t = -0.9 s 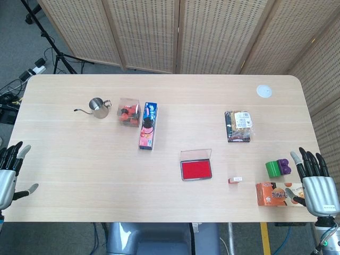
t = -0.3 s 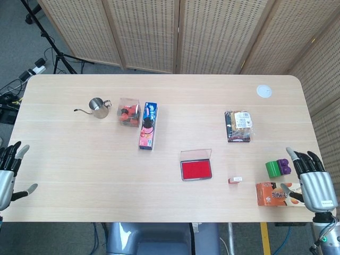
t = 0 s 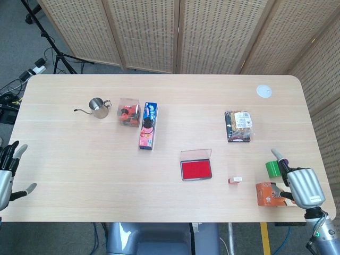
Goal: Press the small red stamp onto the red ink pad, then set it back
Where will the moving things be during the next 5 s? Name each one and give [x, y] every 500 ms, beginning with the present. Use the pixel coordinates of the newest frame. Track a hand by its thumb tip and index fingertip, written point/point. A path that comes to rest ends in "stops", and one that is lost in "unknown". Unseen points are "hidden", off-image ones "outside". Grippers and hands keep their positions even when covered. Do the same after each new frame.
small red and white stamp: [235, 180] [235, 180] [235, 180] [235, 180] [235, 180] [235, 180] [234, 180] [230, 179] [214, 171] [203, 167] [196, 168]
right robot hand: [273, 184]/[273, 150] [249, 193]/[241, 169] [245, 188]/[239, 171] [243, 184]/[238, 171] [240, 183]/[237, 172] [238, 182]/[235, 173] [237, 182]/[236, 177] [233, 181]/[232, 176] [218, 173]/[216, 168] [204, 170]/[202, 164] [197, 170]/[194, 165]

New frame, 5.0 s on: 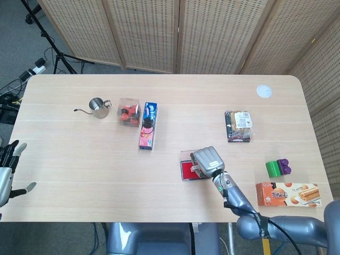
small red and white stamp: [196, 168] [196, 169] [196, 170] [196, 170] [195, 168] [216, 164] [223, 167] [226, 169] stops
right robot hand: [197, 170]/[194, 165] [196, 171]/[194, 165] [196, 172]/[194, 166] [196, 172]/[194, 167] [196, 171]/[194, 165] [217, 167]/[216, 162] [225, 169]/[224, 164] [227, 170]/[226, 165] [228, 171]/[227, 166] [227, 171]/[227, 165] [229, 172]/[227, 161]

